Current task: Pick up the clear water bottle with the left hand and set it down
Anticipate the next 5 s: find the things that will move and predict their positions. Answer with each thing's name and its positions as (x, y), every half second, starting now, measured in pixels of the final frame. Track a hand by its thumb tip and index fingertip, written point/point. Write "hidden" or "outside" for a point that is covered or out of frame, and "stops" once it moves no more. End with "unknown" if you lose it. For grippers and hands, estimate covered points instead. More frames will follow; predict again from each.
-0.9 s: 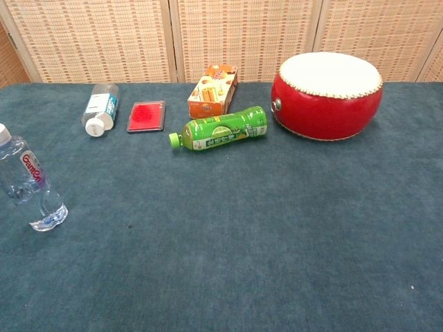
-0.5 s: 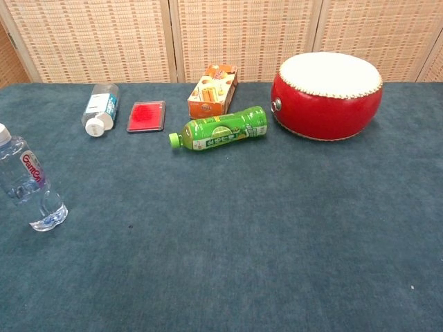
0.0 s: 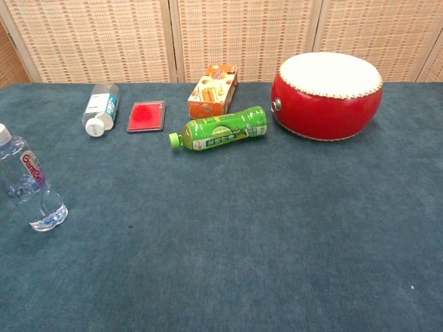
clear Ganten water bottle: (29, 183) (29, 183) (28, 180) (22, 179) (8, 182) (4, 155) (11, 129) hidden (26, 124) (19, 121) (5, 107)
black left robot hand: outside (4, 165)/(16, 122) (13, 149)/(25, 115) (13, 137)/(25, 115) (2, 125)/(11, 111) (0, 86)/(7, 68) (0, 55)/(5, 36) (0, 72)/(9, 59) (0, 63)/(9, 52) (0, 48)/(6, 37) outside

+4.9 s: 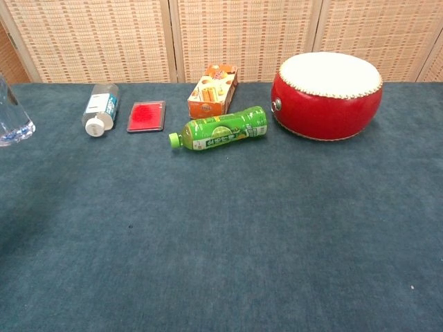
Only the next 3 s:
clear Ganten water bottle: (4, 107) (6, 106) (6, 128) (13, 146) (17, 161) (18, 173) (15, 176)
black left robot hand: outside outside (0, 73)/(10, 56) (12, 96)/(16, 88) (31, 104)/(26, 97) (33, 96)/(24, 85) (12, 82)/(4, 66)

